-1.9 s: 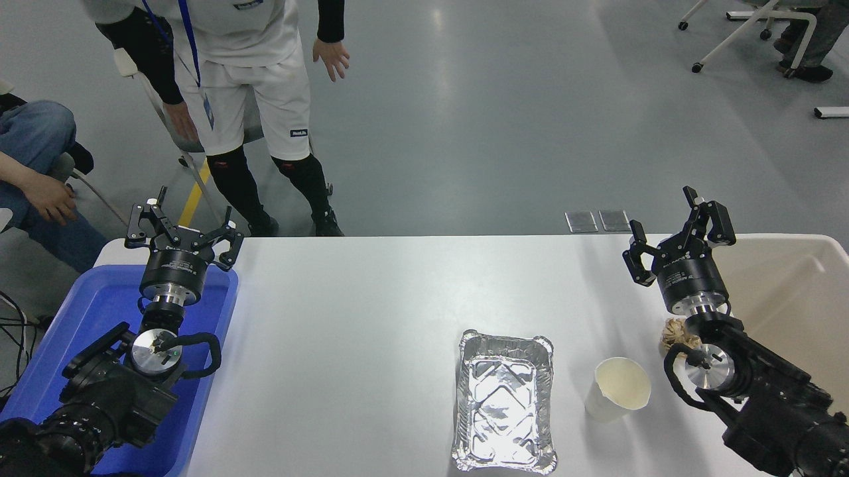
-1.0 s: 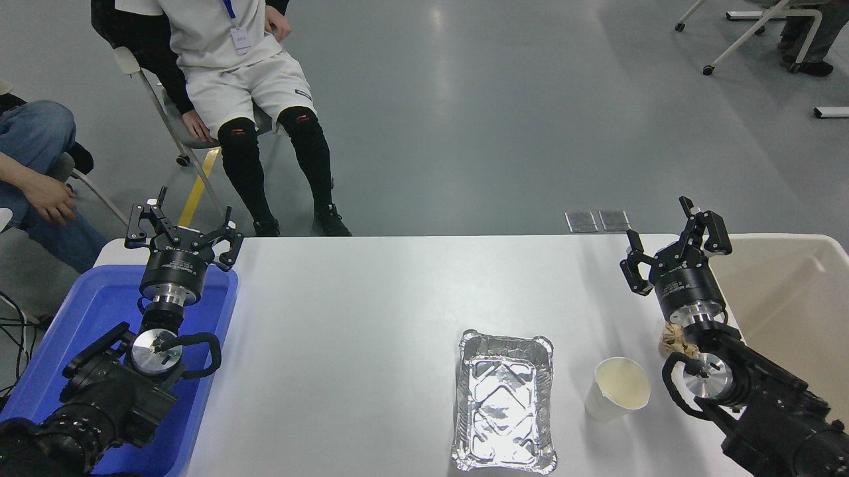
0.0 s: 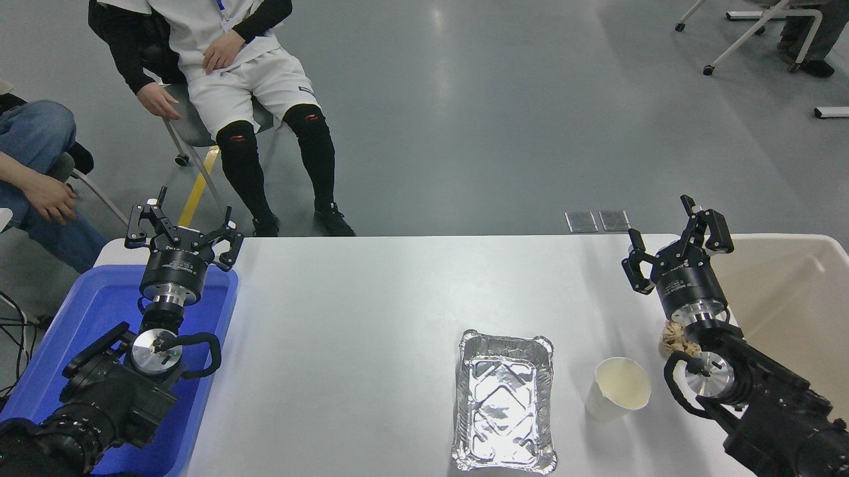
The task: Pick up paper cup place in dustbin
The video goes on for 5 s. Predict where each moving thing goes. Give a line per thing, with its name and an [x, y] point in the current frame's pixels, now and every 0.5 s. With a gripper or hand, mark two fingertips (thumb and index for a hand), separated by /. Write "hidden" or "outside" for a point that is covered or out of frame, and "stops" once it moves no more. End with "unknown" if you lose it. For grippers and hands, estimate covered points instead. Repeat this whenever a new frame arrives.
left hand of person in white: [178, 102]/[179, 118] [165, 113]/[167, 132] [161, 122]/[164, 139] [153, 123]/[161, 136] [151, 119]/[161, 127] stops
right hand of person in white: [206, 56]/[207, 72] [217, 69]/[223, 82] [217, 79]/[224, 91] [210, 83]/[216, 95] stops
robot's right gripper: [681, 199]/[633, 229] [679, 196]/[633, 229] [663, 182]/[642, 227] [690, 171]/[688, 216] [672, 189]/[699, 228] [619, 226]/[669, 242] [645, 259]/[705, 240] [643, 270]/[703, 249] [651, 277]/[715, 270] [661, 292]/[725, 292] [644, 336]/[705, 337]

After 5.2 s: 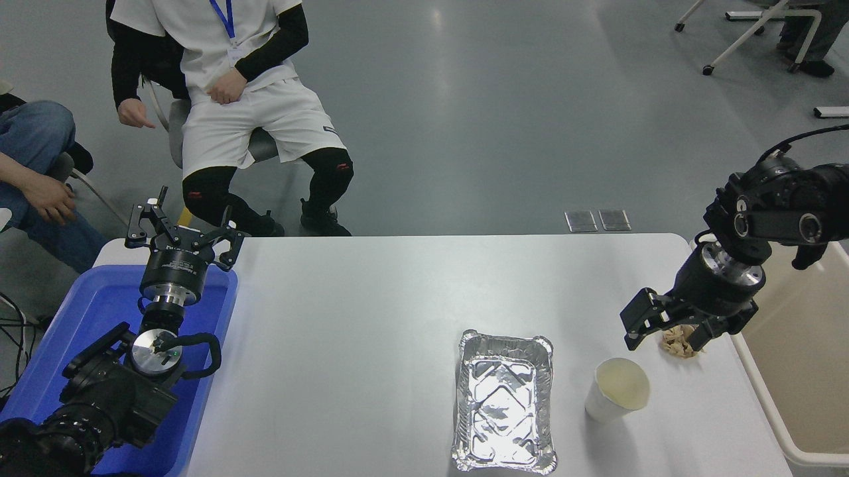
white paper cup: [618, 388] [618, 388] [618, 388] [618, 388] [618, 388] [621, 390] [624, 385] [635, 357] [658, 297] [666, 225] [707, 200]
robot's right gripper: [631, 349]/[690, 350] [615, 366]/[670, 370] [617, 367]/[671, 369] [625, 377]/[679, 377] [629, 387]/[669, 388] [649, 396]/[649, 396] [645, 390]/[645, 390] [659, 366]/[659, 366] [685, 309]/[685, 309] [696, 218]/[696, 218] [723, 190]/[723, 190]

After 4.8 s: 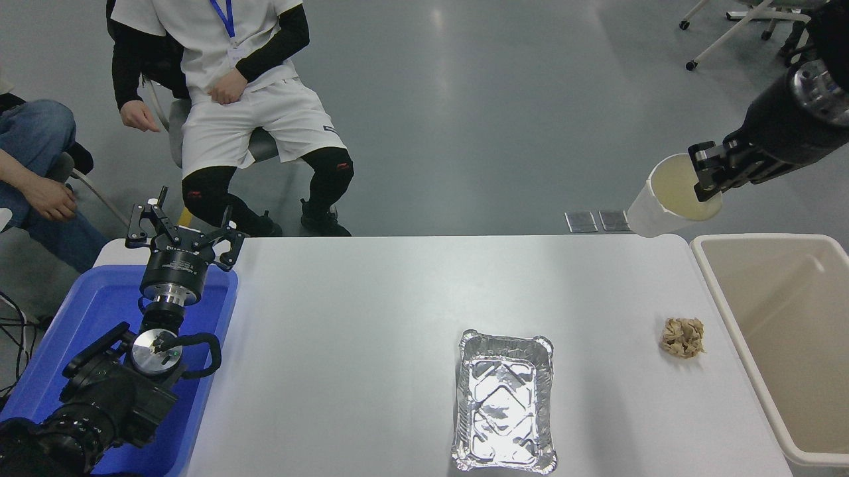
white paper cup: [673, 195] [764, 209] hidden hidden hidden [846, 314] [842, 314] hidden hidden hidden hidden
right hand of person in white: [208, 90]/[216, 102] [208, 90]/[216, 102] [208, 90]/[216, 102] [208, 90]/[216, 102] [208, 90]/[216, 102] [208, 90]/[216, 102] [208, 90]/[216, 102] [198, 3]/[192, 7] outside outside outside
robot's right gripper: [705, 196]/[705, 196] [791, 205]/[791, 205] outside outside outside outside outside outside [846, 305]/outside [827, 314]/outside [768, 291]/[830, 315]

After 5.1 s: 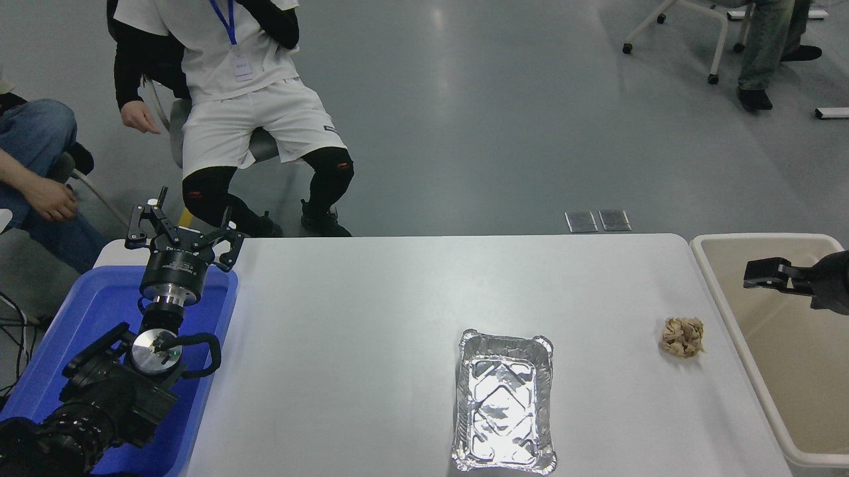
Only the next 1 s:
robot's right gripper: [752, 285]/[815, 307] [709, 292]/[776, 291] [670, 286]/[742, 286]

